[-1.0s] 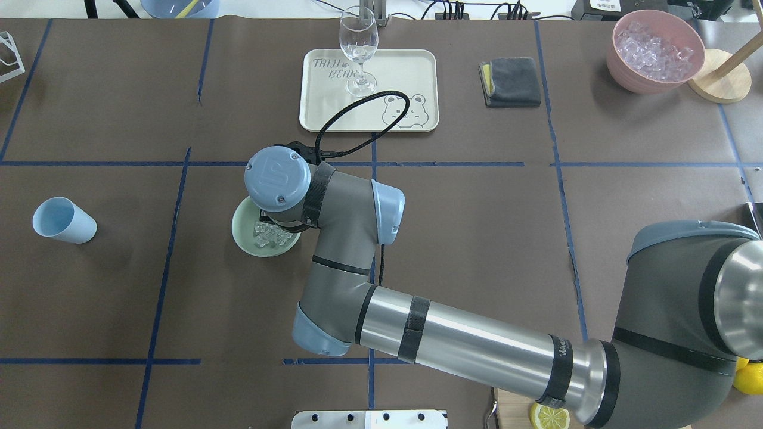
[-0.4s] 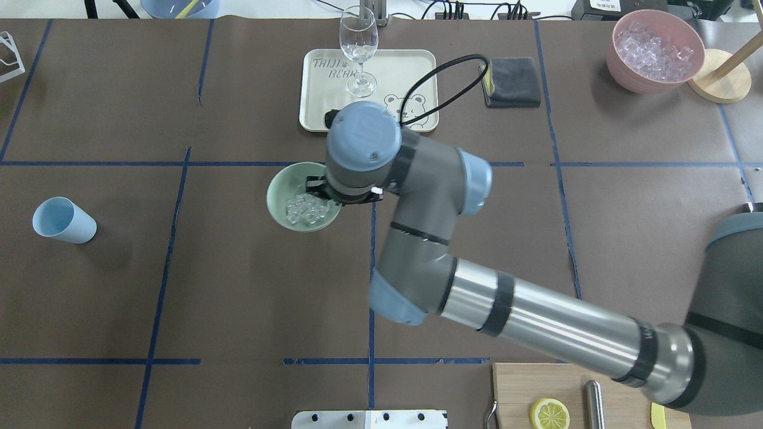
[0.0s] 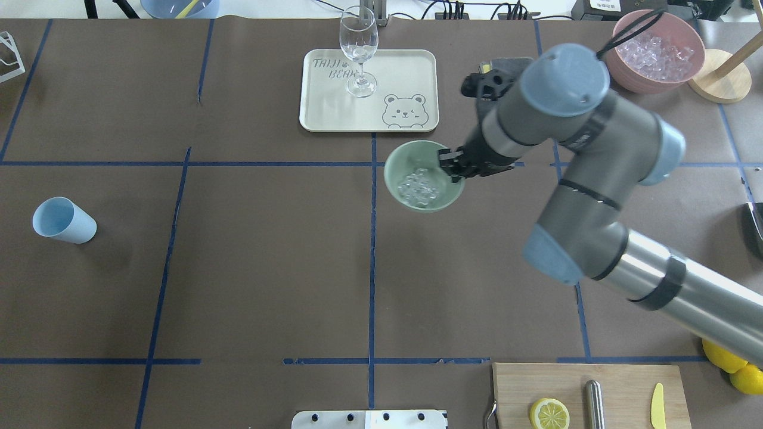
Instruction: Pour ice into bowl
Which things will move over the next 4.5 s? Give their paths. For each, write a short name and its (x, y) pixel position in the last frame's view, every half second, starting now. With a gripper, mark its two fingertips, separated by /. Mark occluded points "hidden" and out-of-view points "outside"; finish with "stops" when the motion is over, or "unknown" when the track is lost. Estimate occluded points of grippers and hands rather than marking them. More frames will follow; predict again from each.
green bowl with ice: (424, 176) (598, 185) (666, 212) (680, 221) stops
robot's right gripper: (450, 178)/(452, 178) (617, 178)/(619, 177) (690, 208)/(692, 207) (697, 218)/(699, 217) (690, 213)/(692, 212) (690, 200)/(714, 193) (737, 184)/outside outside outside outside

